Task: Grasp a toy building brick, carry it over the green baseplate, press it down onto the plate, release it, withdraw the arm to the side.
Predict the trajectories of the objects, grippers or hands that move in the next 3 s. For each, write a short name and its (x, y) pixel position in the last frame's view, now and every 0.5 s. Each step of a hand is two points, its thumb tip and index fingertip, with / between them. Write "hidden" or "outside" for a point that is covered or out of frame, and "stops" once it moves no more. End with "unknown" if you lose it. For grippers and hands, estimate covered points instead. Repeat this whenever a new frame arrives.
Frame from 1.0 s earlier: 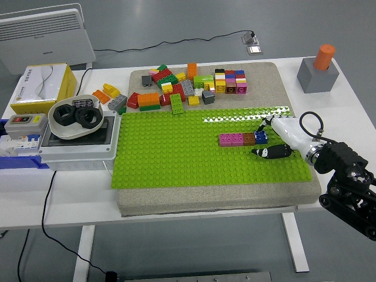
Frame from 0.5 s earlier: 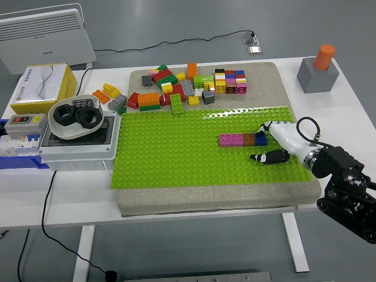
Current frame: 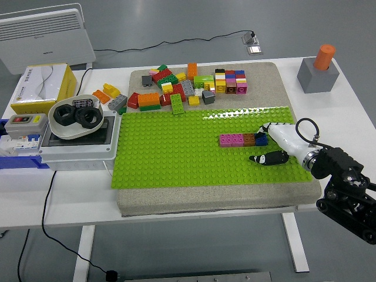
white and black robot hand: (250, 158)/(256, 136) (255, 127)/(263, 107) (277, 114)/(288, 100) (300, 115)/(312, 103) (329, 114)/(343, 103) (343, 111)/(355, 97) (344, 104)/(354, 85)

